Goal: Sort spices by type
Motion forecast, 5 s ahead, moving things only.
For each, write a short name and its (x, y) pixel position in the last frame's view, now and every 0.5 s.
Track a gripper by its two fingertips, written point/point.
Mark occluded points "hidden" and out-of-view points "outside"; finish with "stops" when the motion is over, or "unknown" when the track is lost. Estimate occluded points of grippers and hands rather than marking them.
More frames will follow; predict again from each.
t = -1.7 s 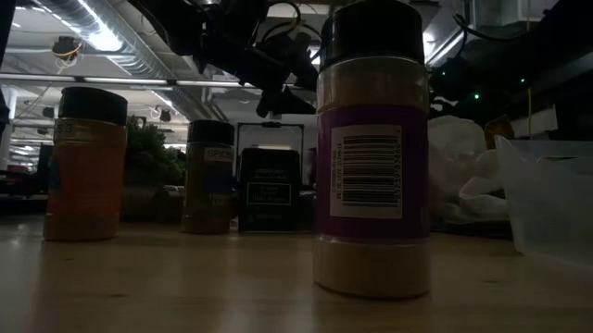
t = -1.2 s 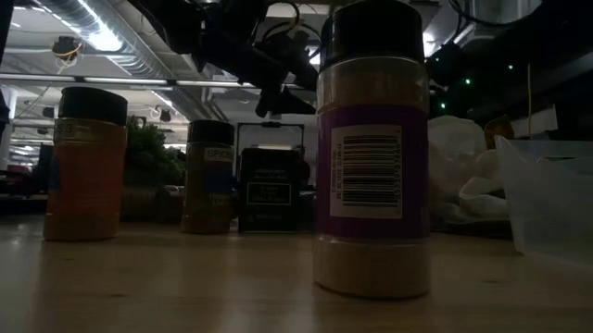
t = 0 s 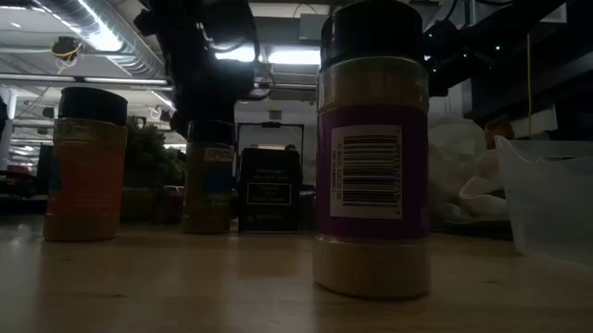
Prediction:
reddish-brown spice bottle with black cap: (183, 196) hidden hidden hidden (290, 122) (313, 109) (322, 100) (328, 94) (329, 94) hidden hidden
robot's left gripper: (218, 166)/(233, 156) (207, 202)/(223, 201) (208, 207)/(216, 208) (264, 162)/(270, 158) (318, 120)/(322, 113) (338, 100)/(343, 93) (347, 88)/(351, 82) (347, 88)/(351, 82) (342, 95)/(351, 81) (316, 115)/(324, 103) (318, 113)/(325, 101)
robot's right gripper: (369, 97)/(374, 114) (356, 84)/(358, 103) (351, 69)/(347, 92) (351, 63)/(341, 81) (350, 66)/(340, 81) (356, 59)/(340, 72) (356, 62)/(340, 74) (355, 66)/(343, 75) (356, 64)/(345, 74) (381, 47)/(368, 62) outside/(424, 2)

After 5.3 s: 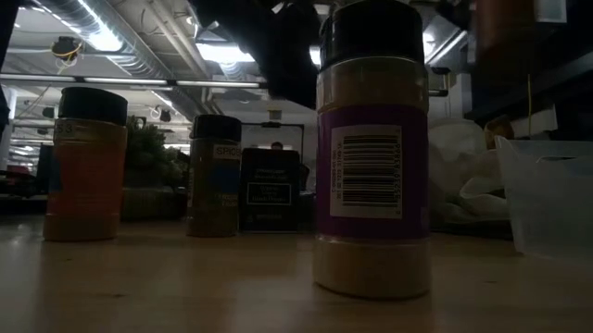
reddish-brown spice bottle with black cap: (504, 20) (534, 69) (563, 118) (591, 166) stops
spice bottle with purple label: (372, 152) (372, 152) (372, 152) (372, 152) (372, 152) (372, 152) (372, 152) (372, 152) (372, 152) (370, 151) (432, 73)
robot's left gripper: (322, 108)/(328, 96) (335, 94)/(340, 79) (334, 95)/(340, 79) (334, 95)/(340, 79) (332, 79)/(337, 62) (315, 53)/(317, 33) (266, 40)/(259, 16) (248, 56)/(238, 29) stops
robot's right gripper: outside outside/(581, 67) outside/(585, 139) outside/(582, 148) outside/(577, 141) outside/(471, 26) outside outside/(321, 28) (380, 8)/(320, 73) (380, 40)/(328, 86) outside/(369, 27)

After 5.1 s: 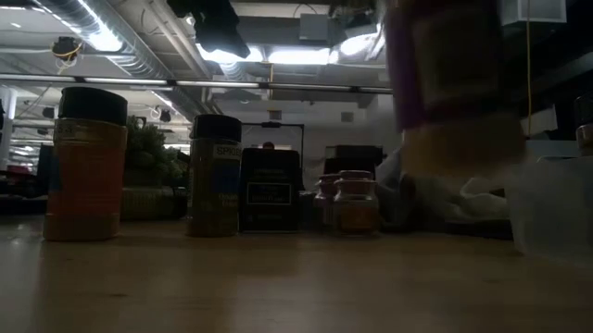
spice bottle with purple label: (448, 54) (482, 69) (515, 85) (541, 96) (535, 89) (534, 75) (539, 90) (543, 145) (547, 162) (547, 165) (540, 166)
translucent plastic bin: (552, 200) (551, 201) (550, 202) (548, 203) (544, 206) stops
robot's left gripper: (248, 56)/(238, 28) (248, 56)/(238, 28) (256, 48)/(247, 19) (256, 49)/(248, 19) (256, 49)/(248, 19) (256, 49)/(248, 19) (256, 49)/(248, 18) (259, 45)/(253, 14) stops
robot's right gripper: outside outside outside/(507, 3) (565, 58)/(502, 70) (551, 90)/(499, 92) (543, 15)/(502, 28) (566, 27)/(526, 42) (558, 97)/(529, 101) (566, 119)/(531, 119) (564, 128)/(529, 126) (549, 151)/(519, 147)

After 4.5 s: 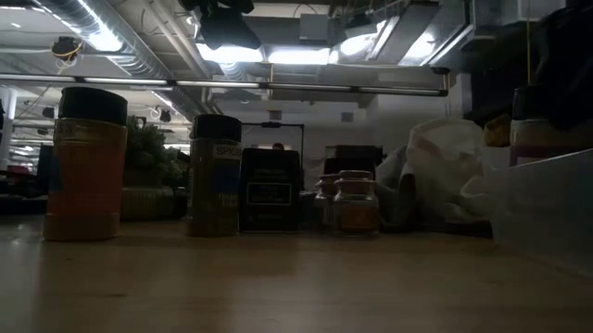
spice bottle with purple label: (547, 165) (540, 166) (533, 167) stops
robot's left gripper: (259, 46)/(252, 14) (259, 46)/(252, 14) (258, 46)/(252, 14) (259, 46)/(252, 15) (255, 32)/outside (251, 20)/outside (251, 20)/outside (251, 19)/outside (252, 19)/outside (285, 15)/outside (337, 7)/outside
robot's right gripper: (564, 128)/(529, 126) (549, 151)/(519, 147) (554, 165)/(521, 160) (565, 168)/(529, 164) (558, 174)/(525, 171) (539, 151)/(508, 152) (545, 141)/(512, 141) (571, 126)/(526, 132) (585, 121)/(537, 125) (533, 51)/(503, 68) (484, 24)/(469, 35)

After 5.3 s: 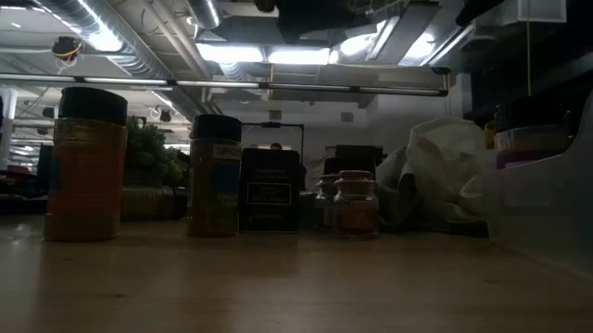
small glass jar with orange label: (356, 204) (356, 204) (356, 204) (356, 204) (358, 204) (360, 204) (359, 193) (345, 135) (245, 55) (83, 9) hidden
robot's left gripper: (358, 17)/outside (396, 71)/(394, 50) (388, 133)/(381, 127) (373, 167)/(363, 171) (368, 189)/(355, 199) (366, 191)/(357, 197) (366, 189)/(359, 195) (359, 127)/(356, 124) (265, 42)/(258, 22) (98, 19)/outside outside
robot's right gripper: (475, 10)/(464, 20) (470, 11)/(461, 20) (466, 5)/(457, 16) (469, 2)/(459, 16) (469, 2)/(459, 16) (469, 2)/(459, 16) (469, 2)/(459, 16) (469, 2)/(459, 16) (470, 2)/(460, 16) (470, 2)/(459, 16) outside/(457, 14)

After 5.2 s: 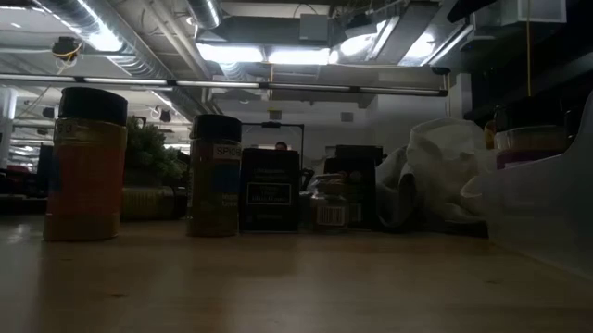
robot's left gripper: outside outside outside outside outside outside outside (365, 41)/(384, 6) (332, 149)/(350, 139) (328, 186)/(346, 182) (327, 198)/(339, 198)
robot's right gripper: outside/(455, 15) (455, 3)/(446, 20) (453, 9)/(443, 25) stops

